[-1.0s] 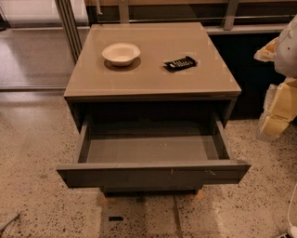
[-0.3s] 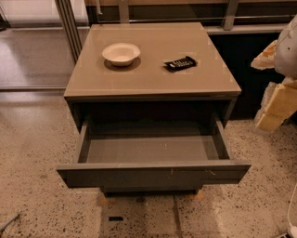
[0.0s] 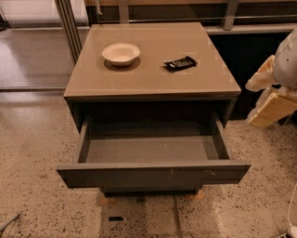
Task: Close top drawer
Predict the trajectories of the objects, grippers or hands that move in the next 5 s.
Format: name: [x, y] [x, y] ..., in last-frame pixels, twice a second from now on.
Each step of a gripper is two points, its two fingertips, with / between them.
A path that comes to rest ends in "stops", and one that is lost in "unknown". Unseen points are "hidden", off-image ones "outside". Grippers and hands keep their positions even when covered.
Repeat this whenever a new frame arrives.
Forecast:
gray top drawer: [153, 150] [153, 150] [153, 150] [153, 150] [153, 150] [153, 150] [153, 150] [153, 150] [153, 150] [153, 146] [153, 140]
robot gripper with yellow fingers: [247, 86]/[249, 121] [228, 127]/[229, 134] [212, 151]/[213, 154] [201, 165]/[202, 169] [196, 172]/[197, 176] [192, 182]/[193, 186] [191, 184]/[192, 188] [190, 181]/[191, 185] [187, 174]/[188, 179] [186, 170]/[187, 175] [185, 161]/[186, 166]

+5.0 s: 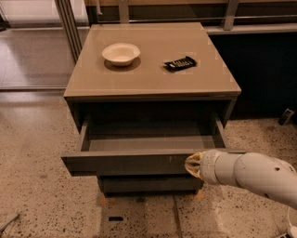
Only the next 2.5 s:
gray top drawer: [153, 140] [152, 132] [152, 125] [151, 118] stops
robot gripper with yellow fingers: [185, 161]/[186, 166] [184, 148]/[184, 153] [183, 138]/[182, 143] [180, 129]/[180, 133] [179, 125]/[179, 130] [182, 125]/[181, 130]

